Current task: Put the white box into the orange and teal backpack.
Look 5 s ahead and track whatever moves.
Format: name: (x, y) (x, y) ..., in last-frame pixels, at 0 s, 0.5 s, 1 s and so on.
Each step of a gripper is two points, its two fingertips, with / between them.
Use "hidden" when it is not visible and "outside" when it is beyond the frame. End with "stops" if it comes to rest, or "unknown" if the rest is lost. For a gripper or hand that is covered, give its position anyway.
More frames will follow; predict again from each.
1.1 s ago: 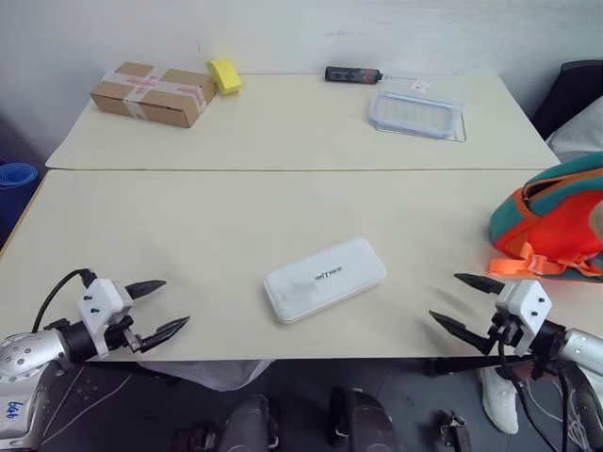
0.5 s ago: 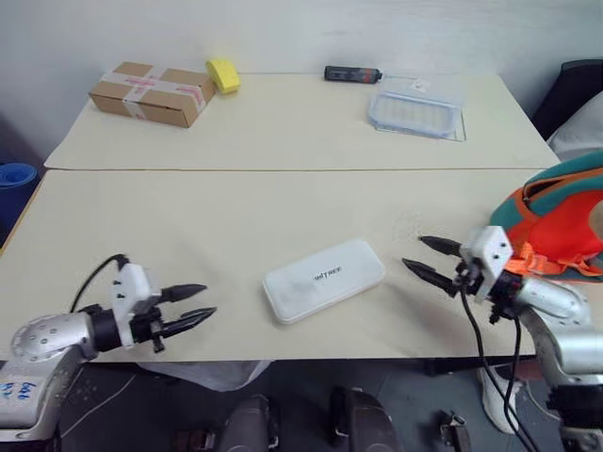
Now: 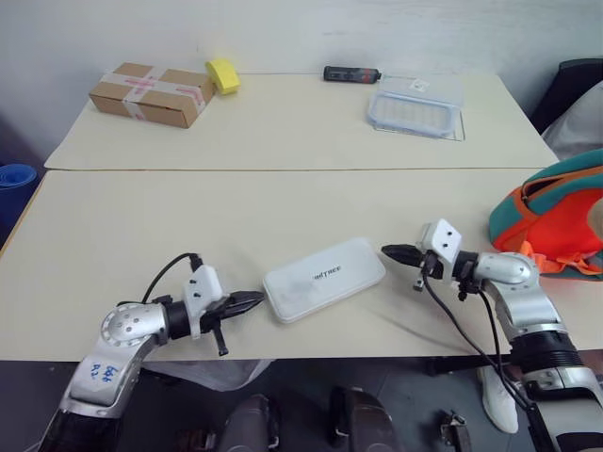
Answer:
white plastic box: (324, 281) (332, 285) (334, 286) (332, 283) (327, 274) (321, 265) (307, 252) (315, 261) (298, 245) (291, 249) (254, 209)
orange and teal backpack: (563, 221) (563, 221) (563, 221) (563, 221) (563, 221) (563, 221) (562, 220) (557, 212) (552, 201) (546, 188) (485, 209)
tan plush zipper charm: (599, 220) (601, 221) (601, 221) (601, 221) (601, 221) (601, 221) hidden (591, 207) (563, 170) (523, 137) (441, 169)
left gripper: (265, 295)/(265, 298) (248, 285)/(249, 289) (233, 283)/(238, 286) (264, 280)/(270, 278) (278, 274)/(285, 271) (292, 269)/(299, 264) (277, 266)/(282, 262) (281, 276)/(286, 272) (268, 259)/(272, 253) (263, 262)/(268, 257) (227, 234)/(231, 227)
right gripper: (382, 248)/(381, 250) (400, 279)/(399, 282) (413, 292)/(413, 294) (400, 291)/(400, 293) (397, 293)/(396, 295) (394, 295)/(393, 297) (505, 301)/(483, 318) outside (534, 235)/(517, 246) (493, 209)/(483, 213) (440, 244)/(430, 250)

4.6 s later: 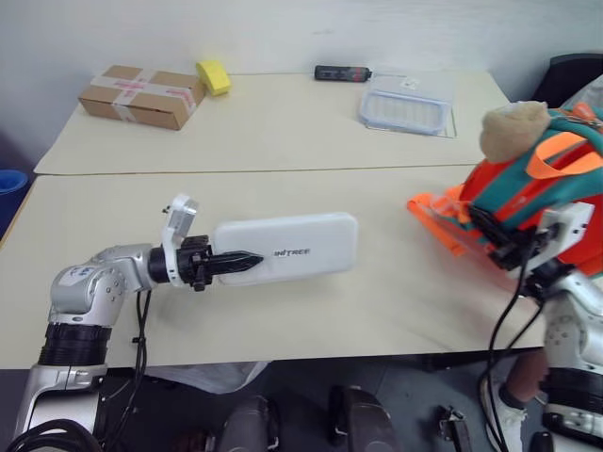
white plastic box: (285, 249) (246, 199) (207, 149) (290, 199) hidden hidden hidden hidden hidden hidden hidden
orange and teal backpack: (543, 188) (471, 214) (399, 240) (406, 240) (414, 240) (421, 238) (427, 237) (427, 233) (420, 231) (421, 234) (423, 238)
tan plush zipper charm: (514, 132) (423, 178) (332, 225) (343, 231) (348, 241) (351, 250) (371, 243) (381, 231) (315, 175) (296, 225) (292, 252)
left gripper: (259, 263)/(264, 258) (219, 226)/(223, 219) (178, 190)/(183, 181) (262, 214)/(267, 216) (315, 208)/(309, 227) (361, 194)/(341, 232) (351, 203)/(338, 258) (354, 215)/(349, 244) (294, 168)/(293, 182) (284, 222)/(283, 231) (237, 254)/(242, 277)
right gripper: (478, 202)/(468, 206) (431, 254)/(420, 261) (384, 305)/(372, 316) (388, 308)/(376, 318) (388, 303)/(375, 313) (386, 296)/(373, 304) (392, 290)/(379, 298) (390, 286)/(378, 293) (388, 287)/(376, 293) (391, 287)/(380, 294) (445, 284)/(421, 312)

